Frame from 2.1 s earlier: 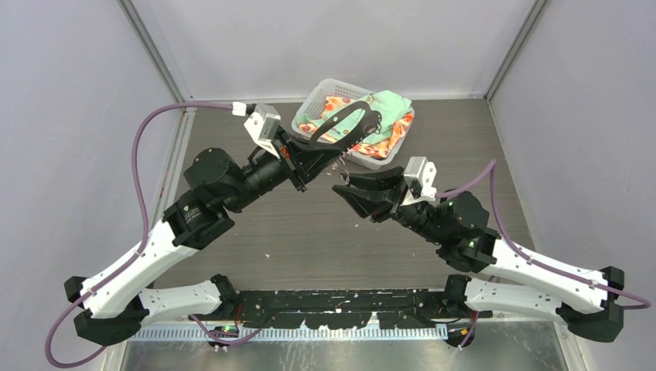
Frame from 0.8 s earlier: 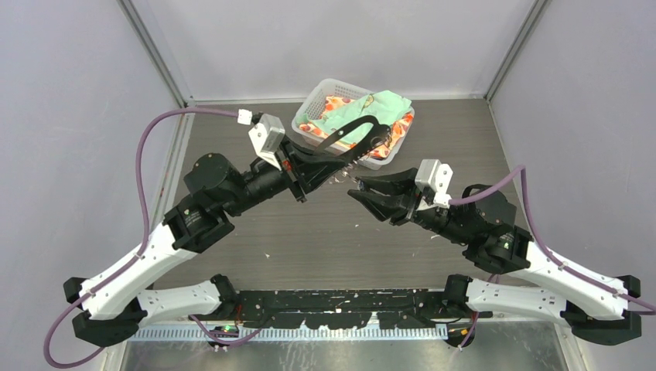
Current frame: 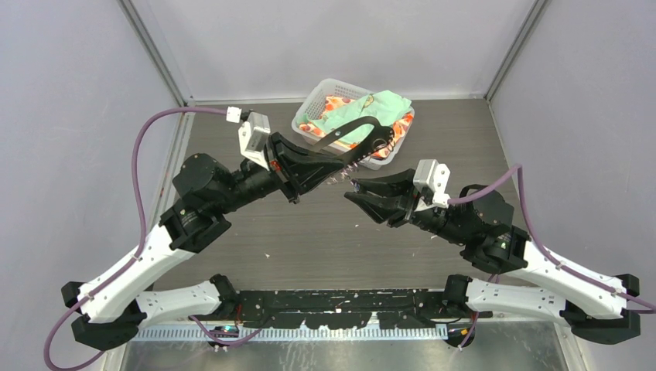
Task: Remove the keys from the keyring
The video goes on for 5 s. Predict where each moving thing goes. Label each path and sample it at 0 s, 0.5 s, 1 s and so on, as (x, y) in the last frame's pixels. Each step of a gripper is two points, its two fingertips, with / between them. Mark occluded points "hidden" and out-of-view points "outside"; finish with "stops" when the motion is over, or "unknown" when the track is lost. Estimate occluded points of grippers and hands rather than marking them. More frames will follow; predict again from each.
metal key holder plate with rings: (353, 145) (354, 140) (350, 176) (346, 191) (358, 236) (354, 219) (359, 222) (353, 222) (347, 221) (340, 241) (346, 237)
small key with blue head: (356, 188) (358, 184) (357, 208) hidden hidden hidden hidden hidden hidden (352, 224) (353, 221)
robot's left gripper: (342, 159)/(342, 160) (344, 155)/(345, 156) (342, 184)/(342, 185) (328, 191)/(339, 200) (307, 195)/(324, 207) (314, 195)/(324, 212) (333, 186)/(340, 205) (346, 196)/(350, 213) (348, 201)/(349, 203) (327, 222)/(328, 223) (324, 228)/(324, 229)
robot's right gripper: (346, 191)/(350, 181) (347, 188)/(352, 177) (348, 212)/(352, 203) (351, 215)/(356, 207) (356, 210)/(361, 201) (354, 210)/(360, 202) (354, 207)/(359, 199) (353, 208)/(358, 199) (345, 202)/(351, 196) (341, 219)/(347, 218) (343, 215)/(348, 214)

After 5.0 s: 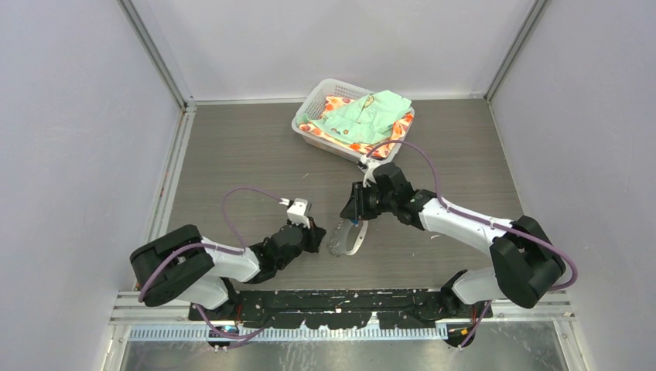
metal key holder plate with rings: (346, 237) (343, 230) (342, 231) (340, 232) (338, 230) (335, 222) (334, 223) (340, 230) (344, 234) (347, 231) (349, 231)
robot's left gripper: (324, 228)/(325, 229) (329, 222)/(332, 224) (329, 220)/(333, 224) (334, 220)/(339, 226) (337, 215)/(342, 222) (336, 213)/(337, 214) (330, 212)/(331, 212) (339, 220)/(339, 220) (338, 223)/(339, 224) (329, 221)/(336, 228) (326, 216)/(330, 222)

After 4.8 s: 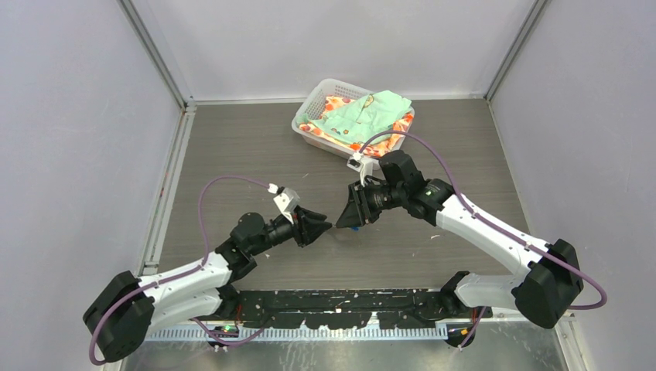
metal key holder plate with rings: (348, 230) (349, 235) (348, 239) (346, 244) (349, 244) (353, 248) (348, 246) (344, 246) (348, 244) (352, 241) (352, 239)
robot's left gripper: (326, 216)/(331, 222) (326, 213)/(330, 220) (334, 220)/(337, 230) (342, 221)/(344, 232) (347, 225)/(348, 235) (351, 225)/(352, 234) (354, 229)/(354, 236) (355, 233)/(355, 234) (355, 231)/(355, 232) stops
robot's right gripper: (338, 225)/(342, 223) (338, 226)/(341, 223) (341, 232)/(344, 228) (349, 236)/(352, 230) (352, 235)/(354, 227) (352, 236)/(353, 228) (351, 237)/(353, 228) (354, 238)/(356, 231) (361, 234)/(365, 229) (361, 232)/(364, 228) (361, 228)/(365, 224)

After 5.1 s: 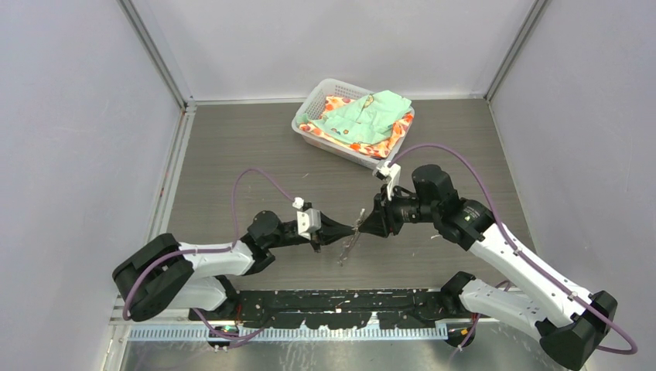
robot's left gripper: (354, 229)/(354, 230) (357, 231)/(357, 232) (357, 229)/(358, 230) (356, 227)/(356, 228) (350, 221)/(353, 228) (345, 217)/(349, 224) (340, 217)/(344, 224) (343, 221)/(346, 227) stops
robot's right gripper: (360, 227)/(364, 223) (359, 228)/(362, 224) (355, 225)/(358, 221) (349, 224)/(352, 221) (350, 216)/(354, 214) (349, 214)/(353, 211) (348, 212)/(352, 209) (347, 213)/(351, 210) (345, 217)/(349, 214) stops

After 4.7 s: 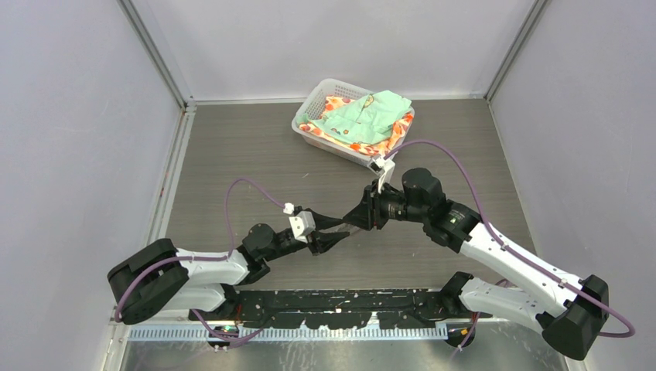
metal key holder plate with rings: (352, 228) (350, 227) (349, 227) (349, 227) (348, 227) (348, 227) (351, 223) (356, 215) (363, 207) (365, 213) (362, 219)
robot's left gripper: (345, 221)/(349, 232) (349, 221)/(353, 230) (350, 220)/(354, 230) (350, 217)/(354, 226) (351, 219)/(354, 226) (354, 223)/(354, 224) (353, 226)/(354, 228) (341, 215)/(349, 230) (329, 216)/(340, 226) (348, 227)/(354, 234) (349, 217)/(355, 224)
robot's right gripper: (344, 219)/(348, 216) (344, 220)/(348, 216) (342, 221)/(346, 217) (344, 216)/(348, 213) (343, 216)/(348, 213) (342, 218)/(347, 214) (343, 216)/(349, 213) (346, 205)/(352, 203) (365, 190)/(372, 190) (363, 204)/(370, 205) (360, 207)/(367, 209)

